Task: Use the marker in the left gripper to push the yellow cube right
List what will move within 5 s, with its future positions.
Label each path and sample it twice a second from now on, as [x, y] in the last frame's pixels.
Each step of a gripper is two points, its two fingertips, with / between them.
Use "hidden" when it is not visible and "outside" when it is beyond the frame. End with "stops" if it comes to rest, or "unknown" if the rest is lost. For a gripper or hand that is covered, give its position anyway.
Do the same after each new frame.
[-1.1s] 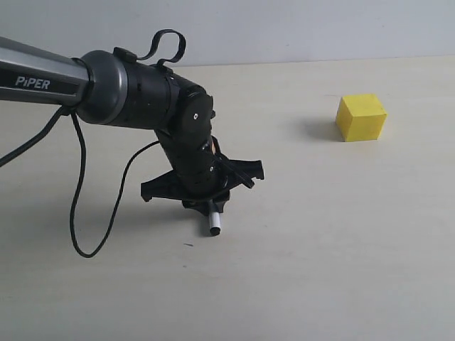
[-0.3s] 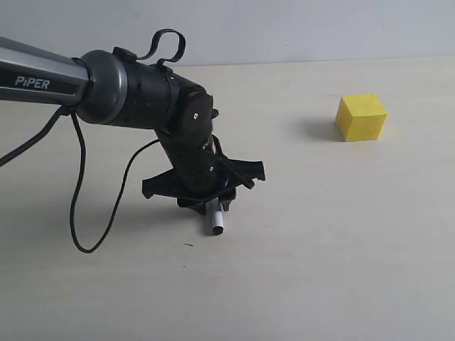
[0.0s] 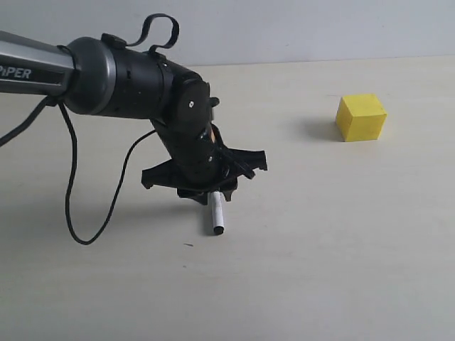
robot's left gripper: [207, 202]/[232, 198] [219, 152]/[220, 152] [259, 140]/[260, 140] [215, 187]/[215, 187] [189, 192]/[189, 193] outside outside outside outside stops

